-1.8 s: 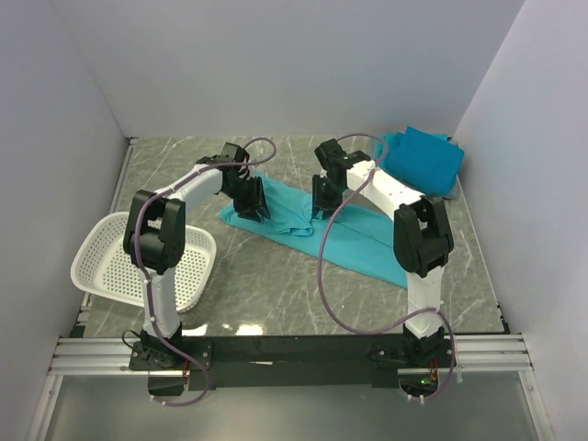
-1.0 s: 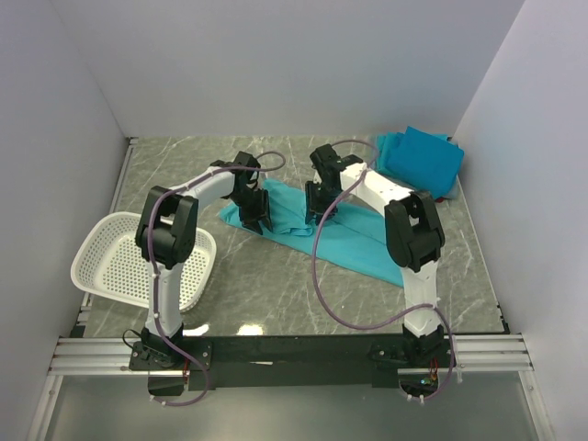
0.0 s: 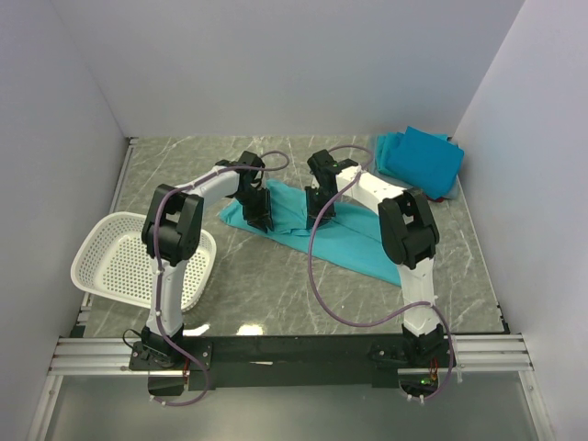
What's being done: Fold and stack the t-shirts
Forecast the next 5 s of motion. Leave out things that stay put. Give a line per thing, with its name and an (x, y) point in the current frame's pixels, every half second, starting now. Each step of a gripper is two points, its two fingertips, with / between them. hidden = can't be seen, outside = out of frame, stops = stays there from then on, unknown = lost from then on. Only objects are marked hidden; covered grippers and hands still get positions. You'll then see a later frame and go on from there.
robot's left gripper: (268, 231)/(274, 230) (267, 228)/(273, 227) (268, 225)/(272, 224) (267, 229)/(272, 228) (270, 229)/(270, 229) (265, 224)/(265, 224) (255, 228)/(255, 228) (248, 229)/(248, 229) (244, 227)/(246, 226) (249, 195)/(263, 190) (264, 210)/(277, 204)
robot's right gripper: (307, 228)/(311, 228) (307, 228)/(311, 228) (307, 228)/(311, 228) (307, 228)/(311, 229) (308, 229)/(309, 229) (308, 230)/(308, 230) (303, 234)/(303, 234) (300, 235)/(302, 235) (308, 222)/(316, 223) (356, 218)/(364, 220) (360, 236)/(368, 238)

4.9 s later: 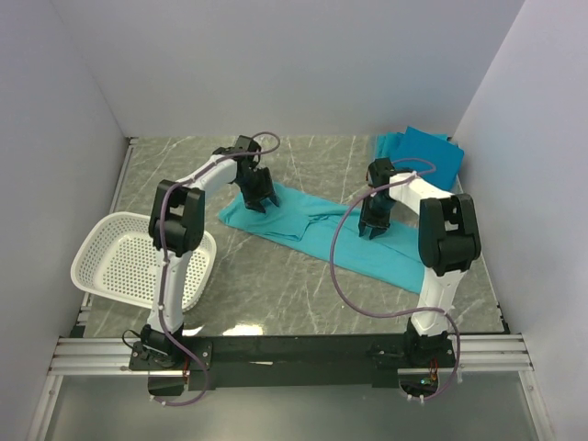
turquoise t-shirt: (324, 232) (322, 233) (312, 238) (312, 238) (311, 237) (306, 231) stops
robot's left gripper: (265, 211)/(278, 205) (265, 194)/(276, 187) (273, 178)/(284, 172) (268, 168)/(280, 162) (275, 189)/(286, 183) (280, 176)/(290, 170) (281, 171)/(290, 164) (275, 165)/(290, 160) (271, 261)/(288, 258) (274, 293)/(291, 288) (286, 316)/(302, 311)
robot's right gripper: (360, 235)/(368, 238) (346, 245)/(354, 248) (321, 257)/(330, 259) (335, 263)/(344, 264) (337, 280)/(346, 282) (315, 273)/(324, 275) (303, 254)/(314, 256) (337, 283)/(350, 285) (348, 298)/(361, 299) (349, 298)/(357, 299) (351, 300)/(354, 300)

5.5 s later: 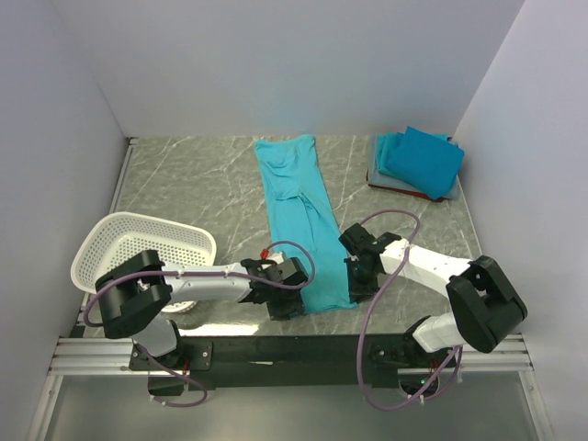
turquoise t-shirt: (304, 227) (304, 227) (304, 227) (301, 218) (299, 206) (298, 197) stops
robot's left gripper: (289, 317)/(302, 312) (286, 316)/(294, 313) (290, 314)/(290, 314) (285, 293)/(285, 293) (278, 243)/(278, 243) (273, 214)/(273, 214) (270, 207)/(270, 207) (251, 208)/(268, 199) (256, 243)/(273, 235) (261, 247)/(278, 239) (261, 248)/(276, 241)
robot's right gripper: (352, 301)/(355, 301) (352, 301)/(355, 301) (353, 302)/(353, 302) (345, 282)/(345, 282) (325, 238)/(325, 238) (323, 201)/(323, 201) (321, 197)/(321, 197) (321, 202)/(330, 204) (332, 224)/(342, 226) (336, 235)/(344, 237) (336, 238)/(340, 239)

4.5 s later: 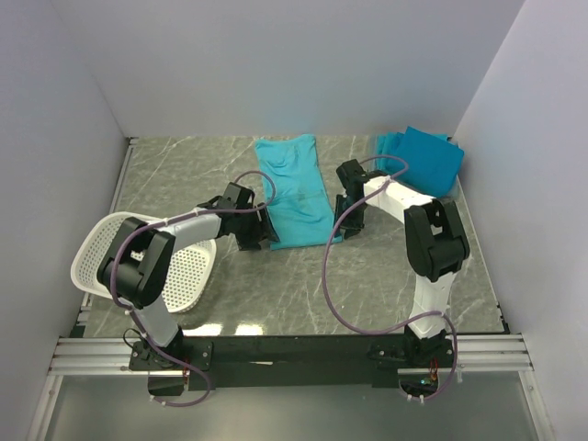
turquoise t-shirt: (297, 194) (297, 194) (297, 194) (297, 194) (297, 195) (297, 198) (302, 213) (308, 223) (310, 219) (310, 215) (309, 213)
robot's left gripper: (261, 247)/(278, 239) (261, 247)/(276, 241) (266, 246)/(273, 243) (271, 247)/(274, 245) (279, 245)/(279, 245) (269, 243)/(269, 243) (273, 253)/(273, 253) (279, 257)/(279, 257) (280, 231)/(280, 231) (278, 212)/(278, 212) (275, 206)/(275, 206)
robot's right gripper: (336, 235)/(344, 237) (336, 238)/(339, 239) (336, 238)/(338, 239) (336, 238)/(337, 239) (336, 239)/(336, 239) (340, 229)/(340, 229) (353, 235)/(353, 235) (361, 245)/(361, 245) (354, 211)/(354, 211) (347, 190)/(347, 190) (340, 182)/(340, 182)

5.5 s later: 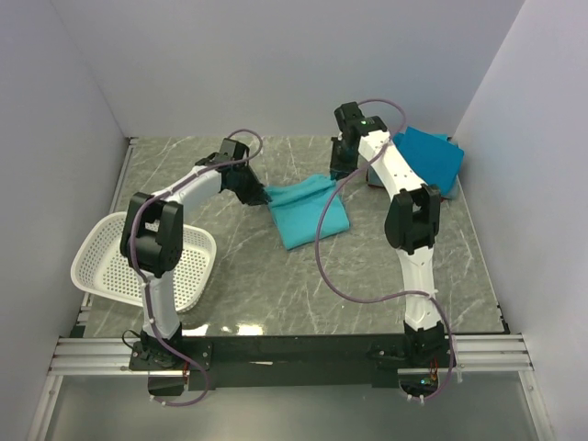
turquoise t-shirt: (308, 211) (308, 211) (308, 211) (308, 211) (308, 211) (306, 213) (309, 210) (342, 184) (366, 169) (388, 157) (406, 150)
robot's left gripper: (267, 202)/(270, 199) (256, 208)/(272, 196) (264, 218)/(278, 209) (270, 222)/(279, 216) (275, 220)/(276, 220) (276, 221)/(277, 220) (273, 222)/(286, 213) (254, 215)/(273, 202) (254, 220)/(273, 207) (252, 227)/(272, 214) (250, 228)/(270, 215)
robot's right gripper: (332, 179)/(336, 179) (316, 180)/(339, 185) (329, 196)/(350, 201) (329, 200)/(349, 205) (325, 203)/(342, 208) (312, 208)/(326, 212) (313, 215)/(313, 215) (344, 180)/(345, 180) (376, 148)/(378, 148) (394, 129)/(395, 129) (413, 135)/(432, 139)

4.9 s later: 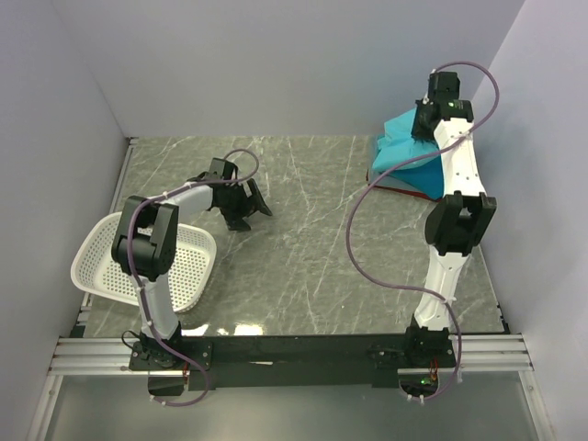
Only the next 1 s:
turquoise t-shirt: (407, 147) (405, 159) (404, 162)
robot's left gripper: (251, 228)/(271, 215) (248, 211)/(268, 198) (240, 189)/(261, 177)
robot's right gripper: (416, 137)/(420, 138) (424, 146)/(449, 153) (411, 158)/(438, 168)

